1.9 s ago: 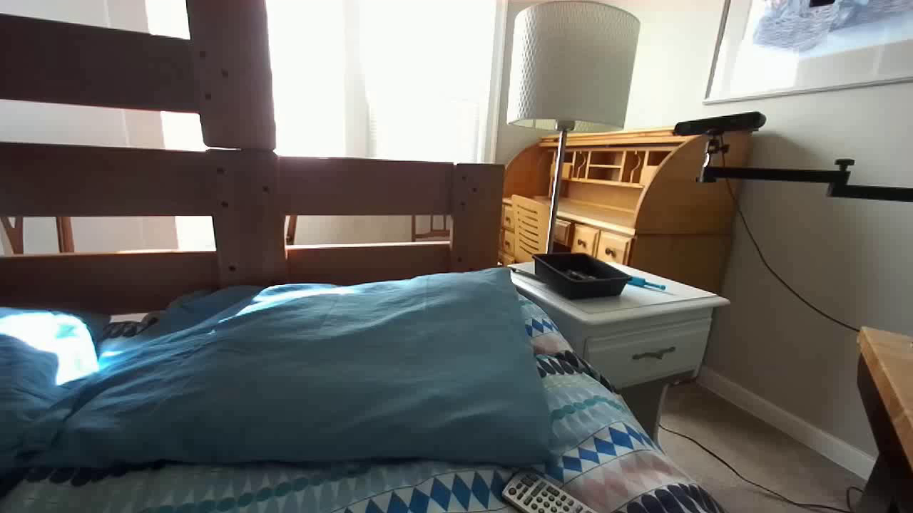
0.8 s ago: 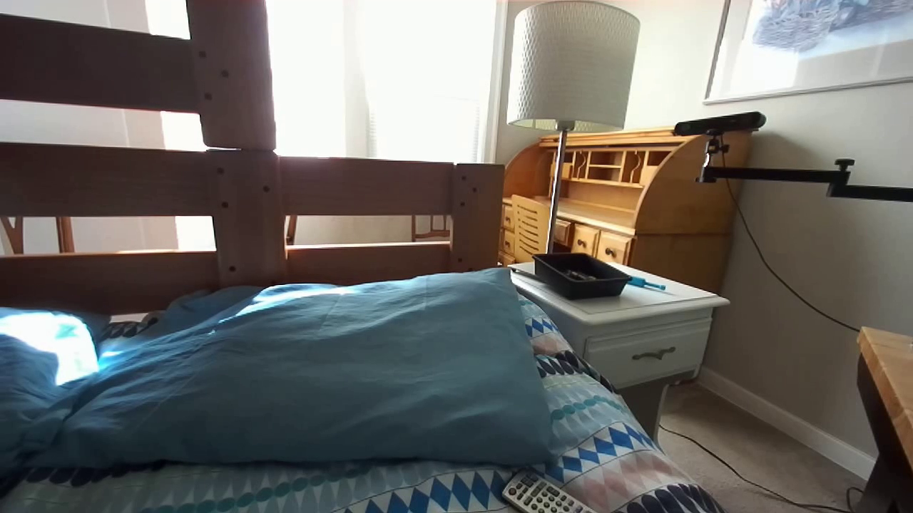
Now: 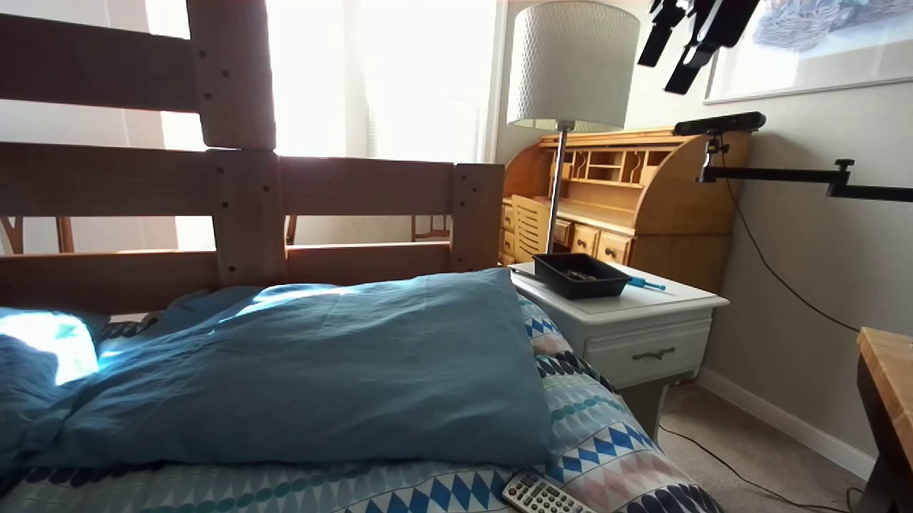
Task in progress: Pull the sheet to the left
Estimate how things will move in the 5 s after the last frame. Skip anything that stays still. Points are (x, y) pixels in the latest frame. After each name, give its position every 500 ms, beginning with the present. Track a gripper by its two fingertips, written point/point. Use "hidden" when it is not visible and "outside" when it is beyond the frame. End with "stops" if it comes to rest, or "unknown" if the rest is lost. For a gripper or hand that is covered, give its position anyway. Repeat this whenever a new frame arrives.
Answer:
gripper: (644, 65)/(669, 90) (642, 71)/(667, 96) (642, 72)/(667, 97) (616, 127)/(650, 158) (557, 173)/(594, 212) (504, 219)/(541, 264) (473, 248)/(507, 297) (461, 263)/(492, 313) (465, 273)/(495, 323) (455, 314)/(480, 363) (428, 340)/(449, 392)

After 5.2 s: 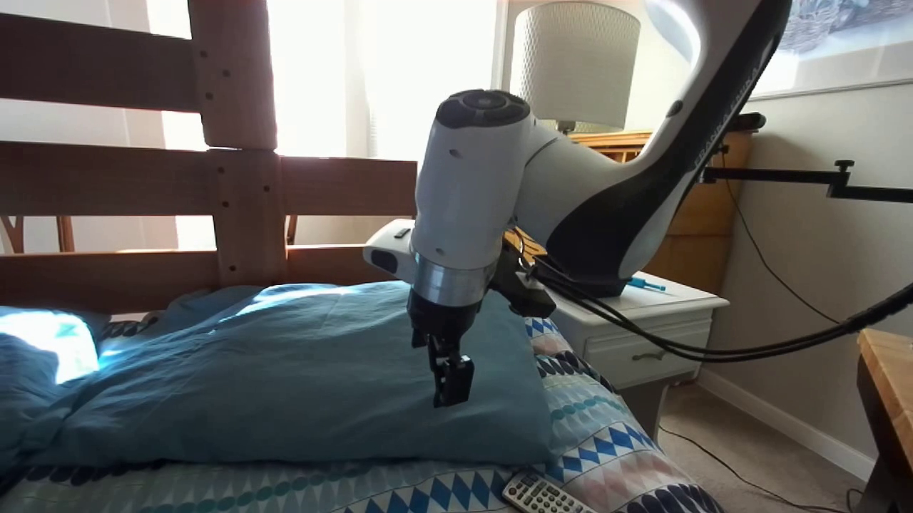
blue pillow: (331, 379) (331, 379) (330, 380) (327, 383) (323, 388) (324, 398) (327, 413) (329, 426) (339, 434) (352, 441) (368, 447)
gripper: (419, 347)/(440, 401) (413, 374)/(424, 408) (409, 396)/(411, 401) (401, 402)/(402, 404) (380, 396)/(381, 398) (377, 404)/(378, 405) (367, 424)/(370, 426) (388, 446)/(391, 447) (418, 457)/(422, 458) (468, 477)/(473, 478) (531, 493)/(536, 492)

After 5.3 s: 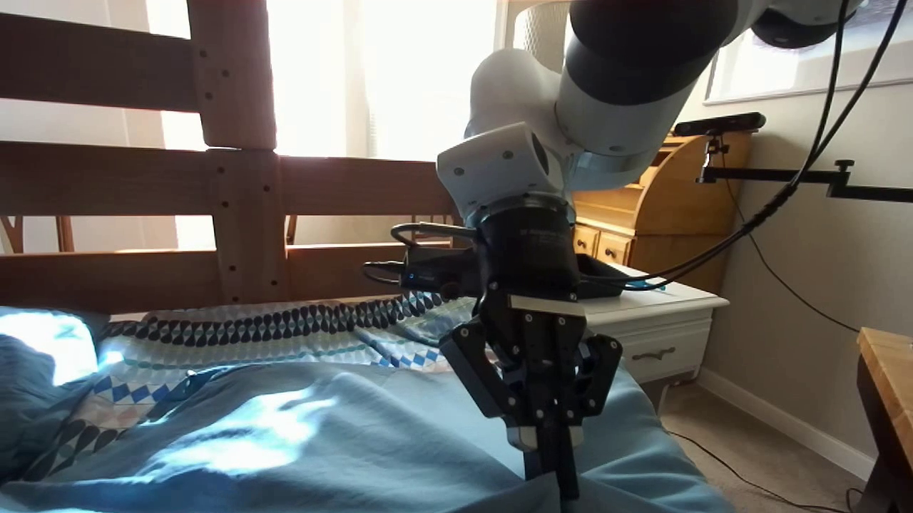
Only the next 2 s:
gripper: (545, 500)/(557, 499) (417, 425)/(494, 440) (357, 347)/(430, 385) (355, 284)/(400, 331) (390, 231)/(420, 275)

